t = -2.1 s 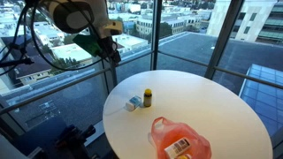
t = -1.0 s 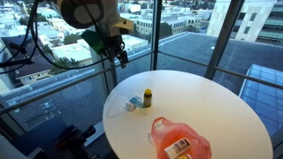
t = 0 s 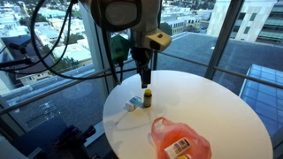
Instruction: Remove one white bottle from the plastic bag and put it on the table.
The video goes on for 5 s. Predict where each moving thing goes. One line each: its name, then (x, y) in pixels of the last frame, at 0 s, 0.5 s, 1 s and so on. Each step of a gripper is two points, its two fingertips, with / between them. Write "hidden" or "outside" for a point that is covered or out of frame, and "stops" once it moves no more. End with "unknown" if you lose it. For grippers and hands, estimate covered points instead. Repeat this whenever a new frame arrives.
gripper: (144, 88)/(139, 74) (154, 107)/(149, 89) (155, 108)/(150, 91) (160, 115)/(155, 97) (168, 131)/(162, 112) (175, 148)/(169, 126) (181, 155)/(172, 133) outside/(175, 139) outside/(176, 143) outside/(175, 148) outside/(177, 155)

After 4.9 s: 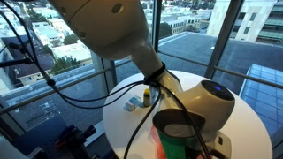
white bottle with orange label: hidden hidden (178, 148) (163, 135) (149, 122) (146, 116) (150, 113) (158, 116) stops
gripper: outside/(176, 155) outside/(180, 148) (179, 148)/(173, 134) (163, 138)/(158, 127) (153, 126)/(147, 117) (150, 119)/(144, 111) (154, 116)/(149, 109) (161, 119)/(155, 111) (163, 119)/(158, 111) (165, 118)/(157, 106) (168, 113)/(159, 100)

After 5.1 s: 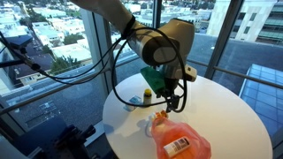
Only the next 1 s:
gripper: (167, 112)/(158, 98) (163, 107)/(152, 94) (152, 96)/(140, 84)

